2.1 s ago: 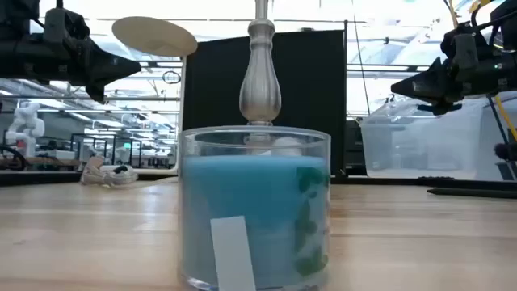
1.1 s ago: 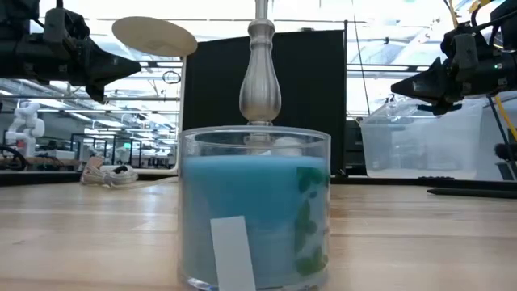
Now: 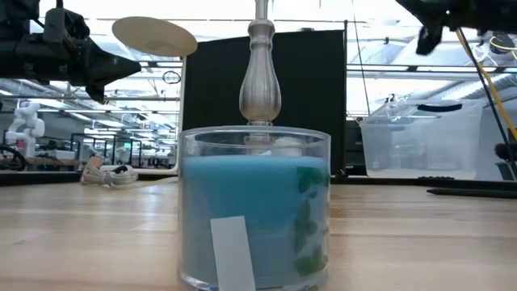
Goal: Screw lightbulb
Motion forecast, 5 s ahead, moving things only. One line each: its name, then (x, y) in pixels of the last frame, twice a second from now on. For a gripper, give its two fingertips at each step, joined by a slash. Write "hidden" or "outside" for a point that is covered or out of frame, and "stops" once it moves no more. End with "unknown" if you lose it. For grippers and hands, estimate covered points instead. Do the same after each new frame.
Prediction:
white lightbulb: (289, 152) (289, 152) (289, 152) (289, 152) (289, 152) (289, 152) (289, 152) (288, 153) (289, 128) (294, 65) (302, 13)
left gripper: (141, 65)/(139, 70) (141, 65)/(139, 70) (140, 58)/(139, 62) (140, 51)/(138, 55) (140, 48)/(138, 52) (140, 49)/(138, 53) (140, 49)/(138, 53) (140, 50)/(138, 54) (140, 50)/(138, 54) (141, 51)/(139, 55) (140, 36)/(139, 40)
right gripper: outside outside outside (338, 112)/(327, 118) (327, 121)/(316, 126) (308, 135)/(297, 140) (288, 149)/(278, 154) (284, 152)/(275, 157) (287, 130)/(278, 133) (293, 72)/(283, 74) outside

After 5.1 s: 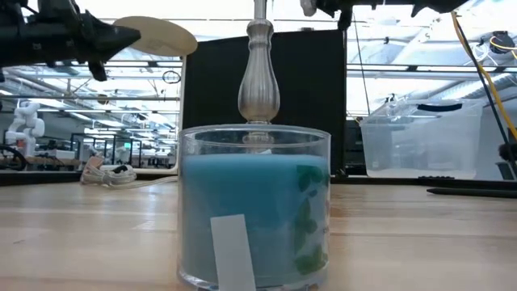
left gripper: (140, 33)/(139, 37) (163, 38)/(162, 42) (186, 48)/(185, 52) (193, 53)/(191, 57) (193, 52)/(191, 56) (193, 52)/(191, 56) (193, 52)/(191, 56) (193, 50)/(192, 54) (194, 48)/(192, 52) (194, 48)/(192, 52) (194, 41)/(192, 45)

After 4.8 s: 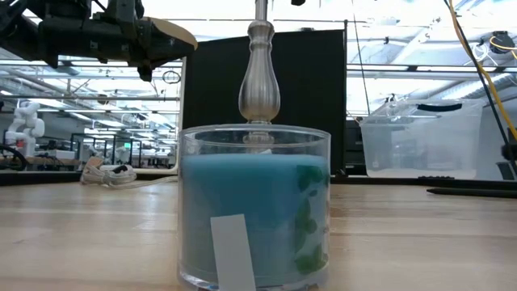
left gripper: (194, 48)/(192, 52) (193, 30)/(191, 35) outside outside outside outside outside outside outside outside outside

